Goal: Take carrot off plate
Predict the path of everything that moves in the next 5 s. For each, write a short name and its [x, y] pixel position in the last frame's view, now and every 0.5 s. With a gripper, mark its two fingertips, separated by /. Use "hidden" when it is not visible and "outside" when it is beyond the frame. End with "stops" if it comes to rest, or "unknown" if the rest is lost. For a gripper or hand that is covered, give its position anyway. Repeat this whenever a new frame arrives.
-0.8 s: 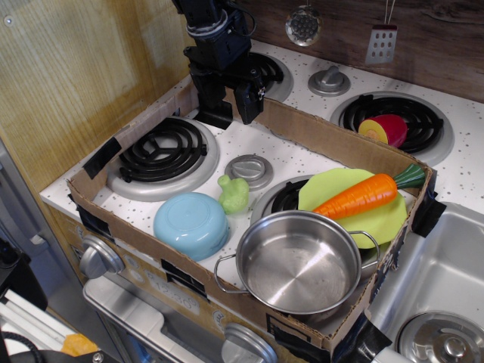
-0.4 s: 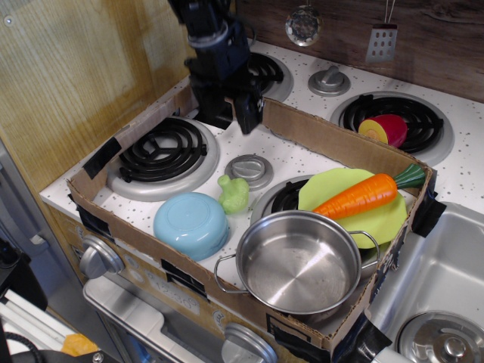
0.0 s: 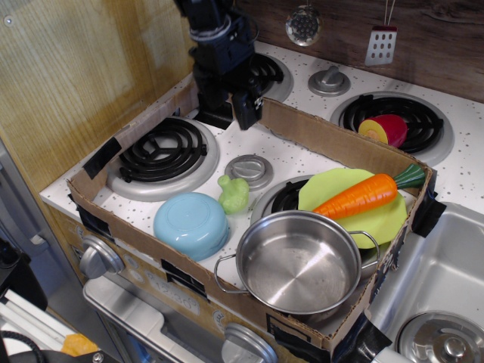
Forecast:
orange toy carrot: [368, 193] [368, 193] [368, 193] [368, 193] [368, 193] [368, 192] [363, 190] [367, 178] [359, 178] [331, 163] [264, 122]
light green plate: [352, 207] [352, 207] [352, 207] [352, 207] [352, 207] [352, 207] [352, 207] [352, 207] [356, 199] [358, 194] [358, 194]
black robot gripper: [213, 108]/[245, 129] [263, 105]/[298, 127] [298, 115]/[337, 139] [311, 145]/[354, 172] [324, 175]/[372, 205] [330, 188]/[371, 216] [333, 196]/[365, 219] [338, 183]/[373, 205] [334, 183]/[366, 204] [306, 167]/[335, 188] [241, 124]/[268, 144]

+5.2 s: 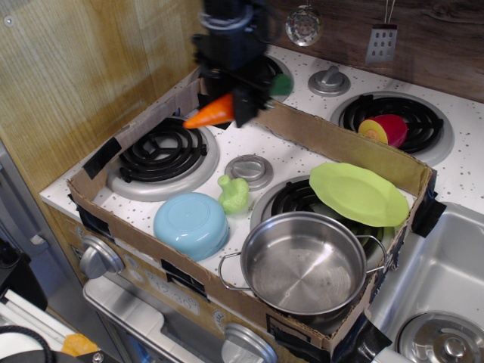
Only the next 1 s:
orange toy carrot: [237, 105] [180, 127] [169, 139]
black robot gripper: [215, 107]/[241, 126] [161, 132]/[185, 149] [150, 144]/[178, 163]

